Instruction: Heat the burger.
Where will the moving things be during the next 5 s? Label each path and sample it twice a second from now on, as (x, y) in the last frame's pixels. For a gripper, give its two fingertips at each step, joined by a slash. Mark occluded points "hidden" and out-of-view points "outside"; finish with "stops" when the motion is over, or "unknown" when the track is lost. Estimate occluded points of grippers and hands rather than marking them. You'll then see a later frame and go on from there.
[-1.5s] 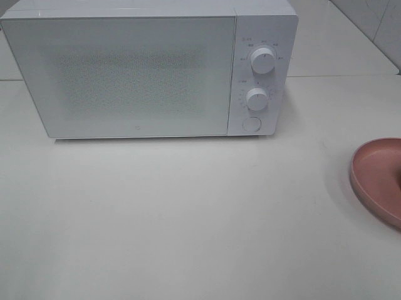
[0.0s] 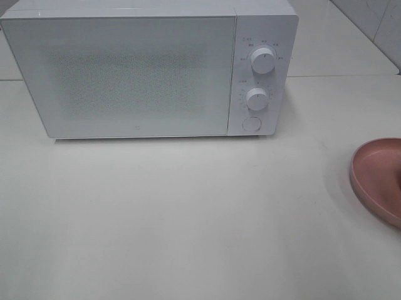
black robot gripper: outside (393, 50)/(400, 53) (363, 61)/(397, 64) (323, 89)/(380, 88) (295, 106)/(354, 104) (276, 115)/(334, 115) (272, 115)/(321, 129) (286, 115)/(305, 142) (284, 139)/(288, 150) (284, 147)/(286, 153) (269, 139)/(271, 144)

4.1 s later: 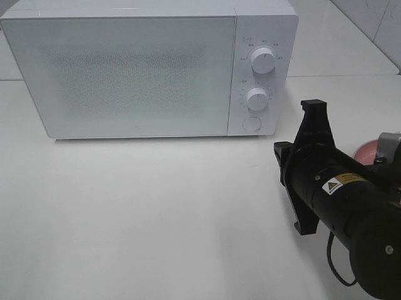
white microwave door: (127, 77) (127, 77) (127, 77) (127, 77) (127, 77) (127, 77) (127, 77) (127, 77) (106, 111) (79, 133) (61, 144)
black robot gripper: (283, 144)/(285, 152) (284, 148)/(286, 154) (266, 136)/(268, 142) (256, 129)/(258, 134) (253, 124)/(254, 128) (252, 123)/(253, 127) stops

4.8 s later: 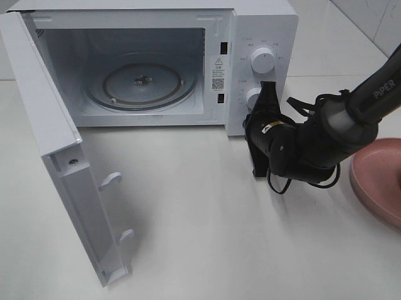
black robot gripper: (249, 120)/(251, 124) (251, 126)/(252, 131) (252, 135)/(253, 140) (254, 152)/(252, 157) (285, 172)/(280, 173) (333, 200)/(320, 202) (362, 203)/(335, 207) (381, 189)/(342, 196) (400, 176)/(348, 185) (396, 174)/(338, 181) (387, 187)/(334, 194)

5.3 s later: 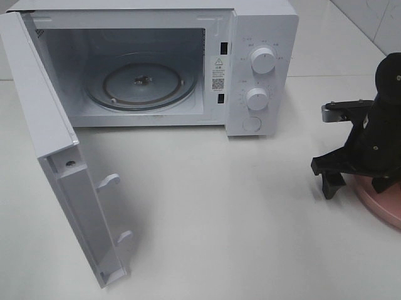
pink plate: (393, 184) (395, 183) (396, 182) (397, 182) (397, 182) (397, 182) (398, 180) (400, 172) stops
black robot gripper: (378, 192)/(328, 197) (376, 190)/(334, 194) (372, 188)/(342, 193) (365, 187)/(357, 193) (366, 188)/(357, 194) (368, 192)/(359, 197) (369, 190)/(361, 196) (375, 184)/(367, 190) (387, 191)/(380, 197) (378, 196)/(371, 203) (369, 195)/(361, 202)

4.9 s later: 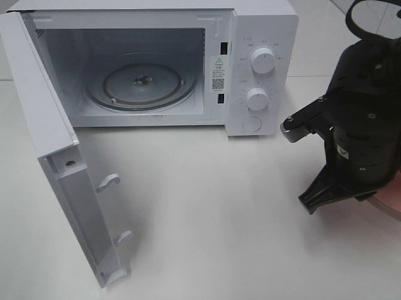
pink plate: (400, 173) (399, 173) (393, 181) (389, 178) (384, 176) (371, 172) (353, 166) (324, 164) (295, 166) (262, 173) (252, 170)
burger: hidden (400, 169) hidden hidden (399, 156) (387, 152) (367, 144) (331, 136) (296, 134) (260, 137) (248, 133)
black robot gripper: (370, 194)/(362, 201) (365, 200)/(358, 208) (368, 202)/(363, 212) (378, 195)/(372, 206) (387, 187)/(382, 199) (386, 174)/(383, 190) (380, 158)/(377, 178) (354, 149)/(353, 171) (323, 149)/(324, 170) (293, 154)/(296, 173) (283, 147)/(286, 165)

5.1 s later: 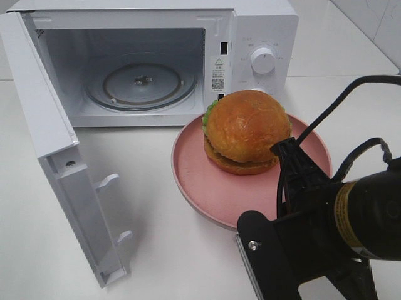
pink plate: (251, 169) (232, 165) (209, 161) (188, 153) (179, 138) (170, 127) (160, 117) (149, 108) (144, 99) (142, 89) (143, 82)
burger: (247, 132) (227, 130) (203, 128) (182, 122) (176, 108) (168, 98) (159, 89) (148, 80) (144, 72) (142, 64) (142, 56)
black robot gripper: (283, 144)/(286, 163) (267, 135)/(271, 154) (243, 126)/(247, 144) (215, 113)/(220, 131) (205, 96)/(209, 114) (194, 86)/(198, 104) (183, 78)/(187, 95) (170, 69)/(175, 86) (161, 61)/(166, 78) (154, 55)/(159, 71) (152, 50)/(156, 65)

